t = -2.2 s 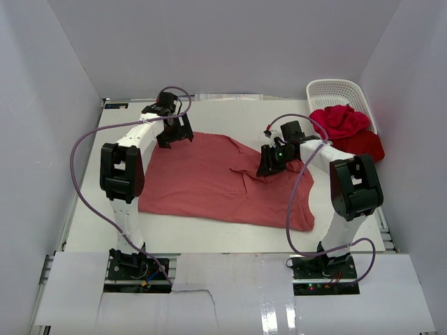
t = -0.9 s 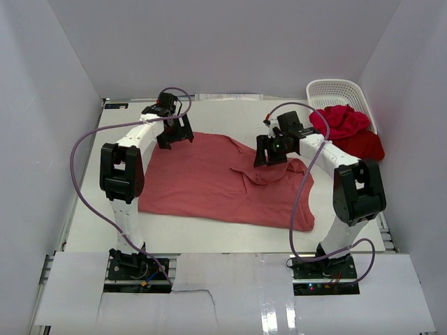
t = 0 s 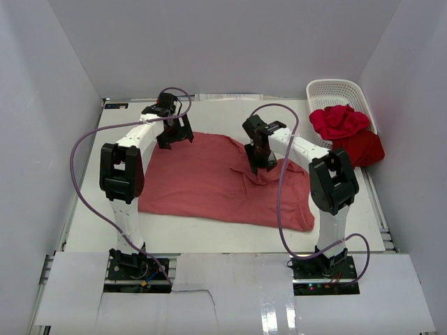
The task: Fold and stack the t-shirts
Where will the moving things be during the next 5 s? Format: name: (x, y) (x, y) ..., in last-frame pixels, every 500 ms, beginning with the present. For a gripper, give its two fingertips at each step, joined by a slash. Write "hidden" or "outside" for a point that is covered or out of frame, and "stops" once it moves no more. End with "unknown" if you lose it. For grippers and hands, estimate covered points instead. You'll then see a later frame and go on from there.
robot's left gripper: (171, 148)/(191, 141) (171, 148)/(191, 141) (171, 146)/(191, 140) (171, 146)/(191, 140) (169, 146)/(189, 139) (159, 130)/(177, 121) (156, 138)/(173, 129) (156, 133)/(171, 124) (159, 133)/(169, 127) (164, 129)/(164, 129) (155, 129)/(155, 129)
robot's right gripper: (257, 174)/(267, 171) (252, 174)/(263, 170) (254, 174)/(262, 171) (257, 174)/(260, 173) (263, 158)/(263, 158) (296, 114)/(296, 114) (289, 121)/(289, 121) (288, 123)/(288, 123) (288, 126)/(288, 126) (287, 126)/(287, 126) (290, 122)/(290, 122)

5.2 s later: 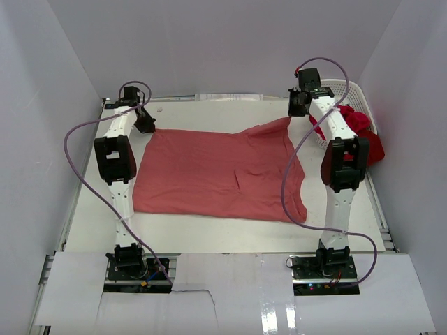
salmon-red t-shirt: (223, 173) (223, 174) (222, 172) (221, 173) (219, 173) (219, 172) (219, 173) (219, 175) (218, 176) (216, 178) (214, 182)
robot's left gripper: (154, 131)/(154, 131) (154, 133)/(154, 133) (158, 123)/(158, 123) (158, 132)/(158, 132) (153, 119)/(153, 119) (153, 121)/(153, 121) (151, 123)/(151, 123) (147, 128)/(147, 128) (146, 131)/(146, 131) (145, 131)/(145, 131) (143, 137)/(143, 137)
robot's right gripper: (291, 115)/(291, 115) (285, 118)/(285, 118) (284, 116)/(284, 116) (282, 121)/(282, 121) (280, 126)/(280, 126) (285, 123)/(285, 123) (292, 128)/(292, 128) (295, 128)/(295, 128) (297, 135)/(297, 135) (296, 141)/(296, 141) (289, 157)/(289, 157)

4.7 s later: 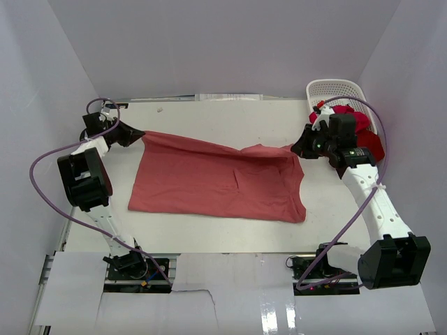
robot's left gripper: (144, 133)/(144, 133) (143, 140)/(143, 140) (143, 142)/(143, 142) (146, 152)/(146, 152) (143, 159)/(143, 159) (133, 159)/(140, 142) (150, 140)/(161, 128) (161, 144)/(170, 132) (163, 145)/(173, 133) stops
robot's right gripper: (292, 148)/(292, 148) (285, 167)/(285, 167) (287, 177)/(287, 177) (279, 207)/(279, 207) (271, 211)/(286, 212) (262, 194)/(275, 194) (256, 175)/(267, 176) (248, 177)/(255, 178) (250, 178)/(250, 178) (244, 192)/(244, 192) (234, 179)/(240, 181)

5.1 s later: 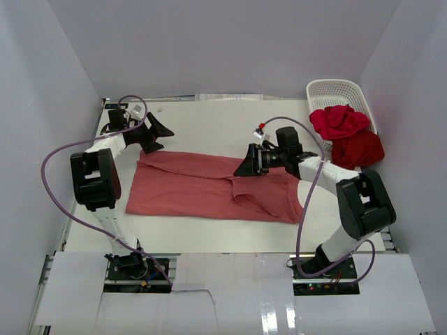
salmon-red t-shirt: (212, 187) (212, 187) (212, 188) (212, 188) (213, 188) (213, 186) (208, 180) (216, 175) (229, 179) stops
robot's left gripper: (164, 146)/(174, 134) (165, 146)/(174, 134) (168, 148)/(178, 136) (176, 154)/(188, 144) (176, 161)/(190, 152) (170, 167)/(186, 159) (171, 186)/(186, 176) (195, 197)/(210, 187) (222, 203)/(238, 194) (208, 161)/(223, 152) (202, 186)/(218, 177)
robot's right gripper: (233, 174)/(240, 174) (238, 192)/(245, 193) (236, 181)/(244, 181) (261, 185)/(265, 185) (271, 197)/(271, 197) (271, 183)/(271, 183) (263, 155)/(263, 155) (253, 131)/(253, 131) (254, 127)/(256, 128) (257, 132)/(263, 132) (260, 168)/(262, 169)

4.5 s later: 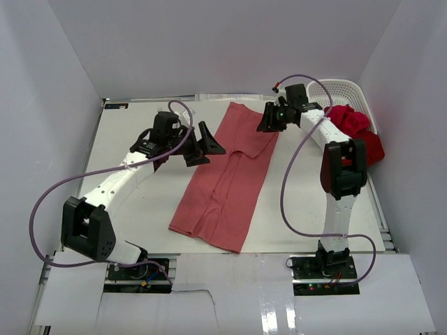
salmon-red t-shirt: (228, 179) (228, 177) (228, 175) (233, 173) (238, 173) (241, 175) stops
robot's left gripper: (211, 161)/(226, 152) (202, 185)/(218, 177) (198, 200)/(215, 192) (210, 216)/(227, 209) (221, 221)/(238, 215) (229, 226)/(246, 221) (231, 220)/(249, 214) (228, 218)/(246, 213) (205, 180)/(221, 172) (202, 150)/(217, 141) (204, 145)/(219, 136)
robot's right gripper: (257, 130)/(263, 131) (259, 168)/(263, 168) (257, 159)/(258, 159) (262, 159)/(263, 159) (262, 149)/(264, 150) (262, 134)/(268, 135) (259, 134)/(259, 134) (252, 127)/(255, 128) (251, 126)/(260, 127) (245, 197)/(253, 196) (238, 217)/(244, 216)

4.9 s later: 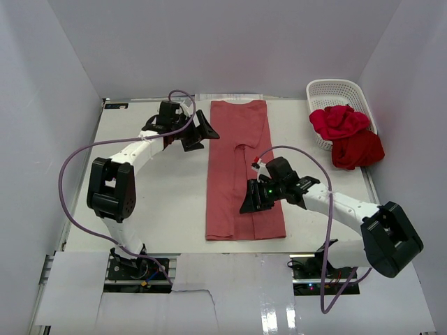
robot's left gripper: (204, 146)/(219, 137) (203, 142)/(218, 133) (200, 142)/(215, 133) (199, 142)/(214, 133) (199, 141)/(214, 133) (199, 142)/(214, 133) (199, 142)/(214, 133) (200, 149)/(215, 140) (192, 190)/(207, 182) (205, 226)/(222, 220) (210, 232)/(228, 227)
robot's right gripper: (240, 211)/(247, 210) (232, 226)/(238, 226) (227, 234)/(233, 234) (228, 232)/(228, 232) (228, 226)/(228, 226) (237, 232)/(237, 232) (240, 237)/(240, 237) (243, 230)/(251, 230) (265, 222)/(278, 223) (277, 226)/(289, 227) (281, 231)/(290, 233)

